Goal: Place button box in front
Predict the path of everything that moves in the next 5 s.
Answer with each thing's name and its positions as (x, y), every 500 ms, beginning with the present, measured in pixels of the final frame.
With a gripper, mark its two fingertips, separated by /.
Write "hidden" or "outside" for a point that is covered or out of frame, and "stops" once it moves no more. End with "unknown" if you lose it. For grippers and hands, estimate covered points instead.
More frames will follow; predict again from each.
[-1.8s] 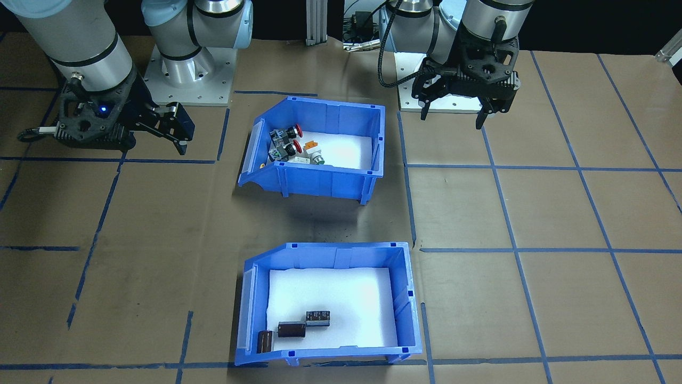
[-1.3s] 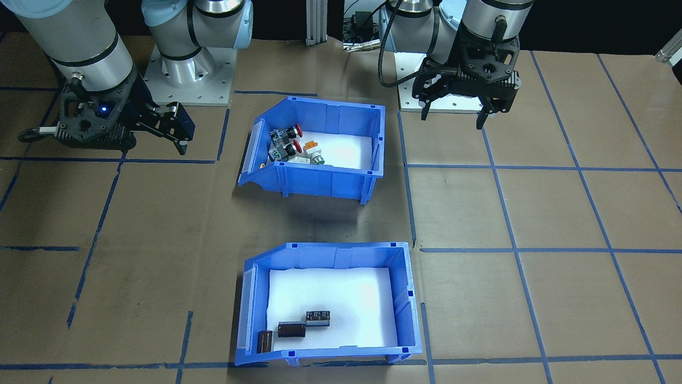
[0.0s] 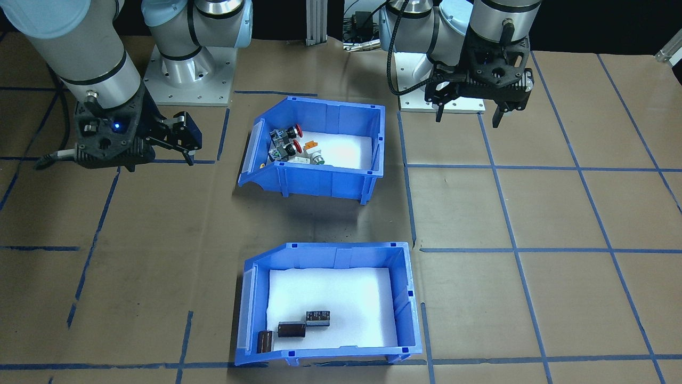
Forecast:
blue bin with push buttons: (314, 149) (314, 149) (314, 149) (314, 149) (314, 149) (314, 149) (315, 149) (318, 149) (325, 152) (357, 179) (374, 234)
blue bin with black capacitors: (328, 304) (328, 304) (328, 304) (328, 304) (328, 304) (328, 304) (330, 304) (311, 309) (244, 323) (146, 319) (85, 288)
left gripper: (131, 171)/(191, 164) (184, 216)/(237, 199) (237, 262)/(283, 234) (304, 280)/(327, 250) (352, 273)/(352, 249) (350, 273)/(350, 255) (351, 270)/(351, 256) (331, 272)/(331, 260) (262, 284)/(263, 271) (146, 276)/(150, 264) (72, 242)/(77, 232)
right gripper: (438, 122)/(496, 127) (426, 125)/(478, 118) (415, 129)/(461, 109) (389, 123)/(414, 99) (358, 113)/(361, 93) (345, 114)/(346, 96) (338, 115)/(339, 102) (337, 117)/(337, 109) (342, 125)/(342, 116) (373, 150)/(375, 141) (390, 198)/(393, 188)

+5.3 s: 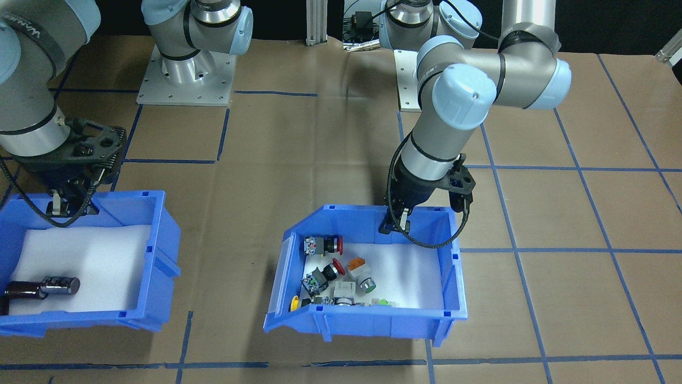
blue bin with push buttons: (369, 272) (338, 286) (308, 301) (294, 308) stops
blue bin with black capacitors: (78, 262) (80, 253) (81, 243) (86, 234) (94, 226) (102, 218) (119, 203) (137, 189) (187, 183) (236, 178) (273, 175)
left gripper: (62, 215)/(67, 206) (65, 206)/(70, 197) (68, 197)/(72, 188) (74, 188)/(78, 180) (82, 181)/(86, 173) (91, 174)/(95, 166) (111, 160)/(114, 153) (132, 146)/(136, 140) (187, 143)/(189, 136) (241, 139)/(242, 132) (283, 137)/(283, 130)
right gripper: (386, 233)/(389, 222) (360, 249)/(363, 238) (334, 266)/(336, 255) (321, 274)/(323, 263) (322, 273)/(325, 261) (323, 272)/(326, 259) (366, 215)/(408, 198) (407, 159)/(487, 138) (417, 138)/(487, 128) (426, 116)/(487, 118) (433, 101)/(487, 110)

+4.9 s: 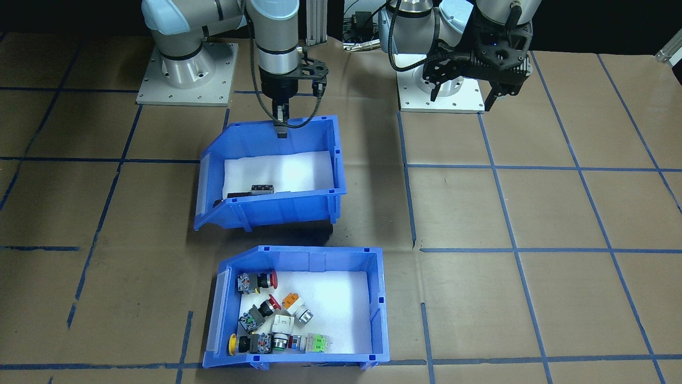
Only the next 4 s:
left gripper: (281, 137)/(281, 129) (286, 140)/(286, 132) (291, 143)/(291, 136) (290, 145)/(291, 135) (283, 146)/(287, 129) (255, 150)/(270, 129) (210, 156)/(243, 132) (165, 144)/(213, 133) (129, 133)/(189, 133)

